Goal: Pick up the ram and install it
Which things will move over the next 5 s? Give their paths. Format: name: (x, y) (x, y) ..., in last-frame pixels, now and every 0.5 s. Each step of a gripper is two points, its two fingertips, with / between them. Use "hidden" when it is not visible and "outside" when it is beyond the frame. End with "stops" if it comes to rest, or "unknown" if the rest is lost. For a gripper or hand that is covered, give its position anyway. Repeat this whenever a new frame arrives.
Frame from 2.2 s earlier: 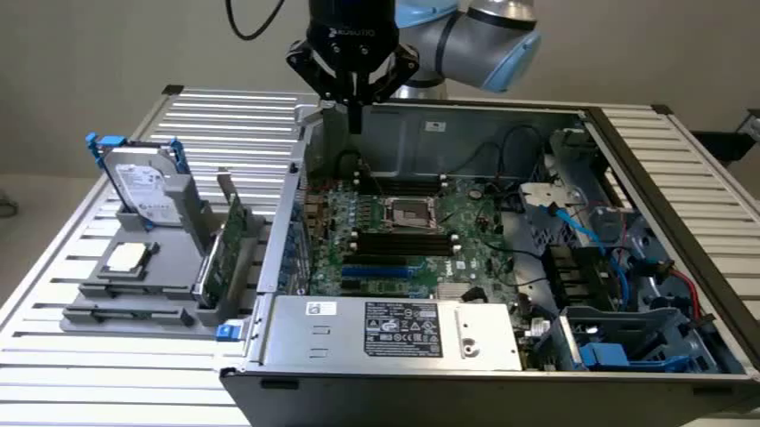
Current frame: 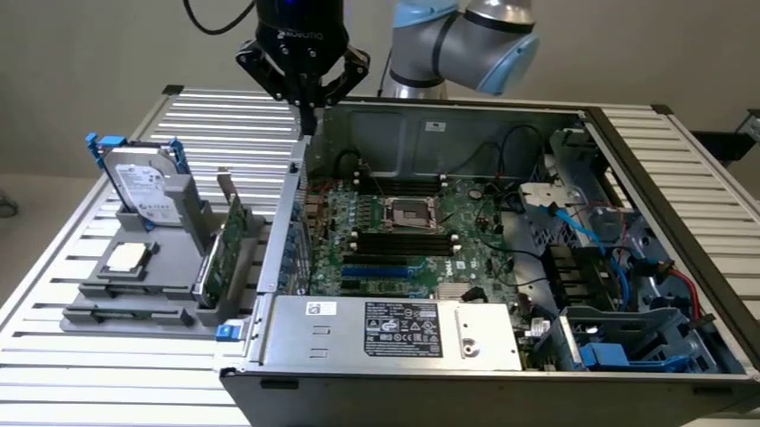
gripper: (309, 129)/(309, 129) (289, 132)/(288, 132) (268, 137)/(268, 137) (250, 142)/(250, 142) (241, 146)/(240, 146) (225, 148)/(225, 148) (206, 153)/(205, 153) (188, 161)/(188, 161) (174, 169)/(173, 169) (161, 177)/(161, 177) (153, 184)/(153, 184)

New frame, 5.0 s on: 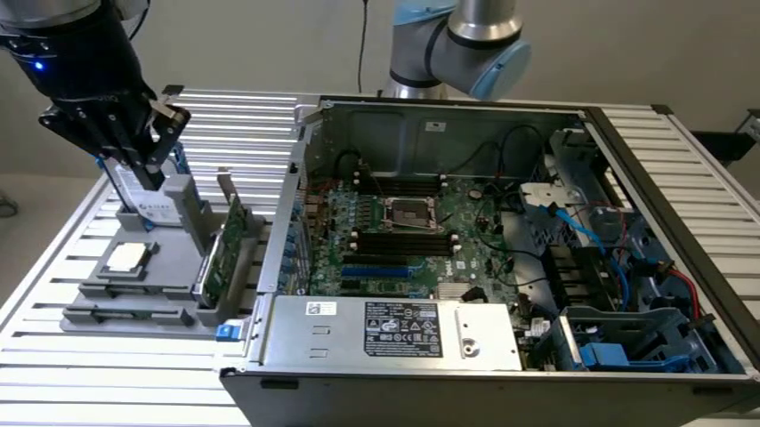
gripper: (153, 184)/(153, 184) (147, 191)/(146, 191) (141, 197)/(140, 197) (137, 205)/(137, 205) (134, 211)/(133, 211) (130, 217)/(129, 217) (116, 220)/(115, 220) (109, 221)/(108, 221) stops

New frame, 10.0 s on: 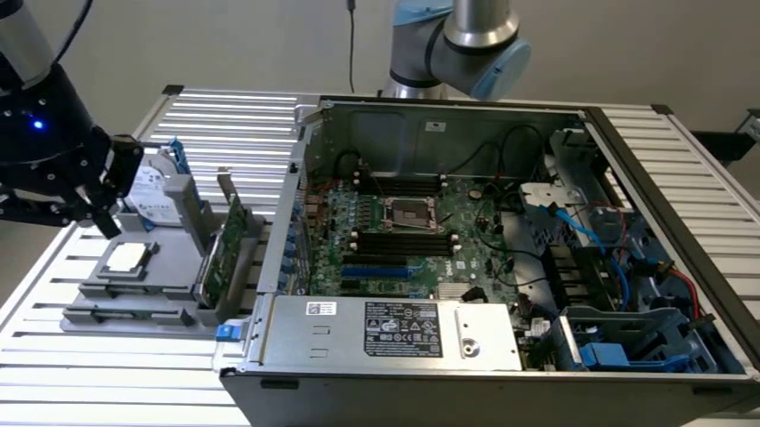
gripper: (108, 233)/(107, 234) (111, 235)/(110, 235) (114, 236)/(113, 236) (115, 237)/(114, 238) (114, 239)/(113, 240) (113, 241)/(113, 242) (113, 244)/(112, 244) (112, 246)/(112, 246) (112, 248)/(111, 248) (113, 246)/(108, 254) (116, 249)/(106, 265)

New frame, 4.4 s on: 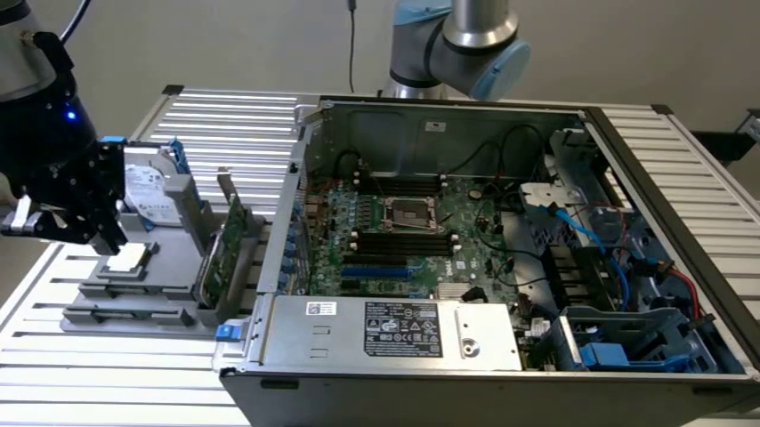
gripper: (112, 248)/(109, 252) (116, 248)/(106, 263) (116, 257)/(106, 273) (114, 267)/(105, 283) (114, 276)/(105, 292) (115, 283)/(107, 299) (113, 287)/(106, 304) (112, 292)/(105, 308) (114, 296)/(107, 312) (117, 300)/(110, 316) (121, 303)/(115, 319)

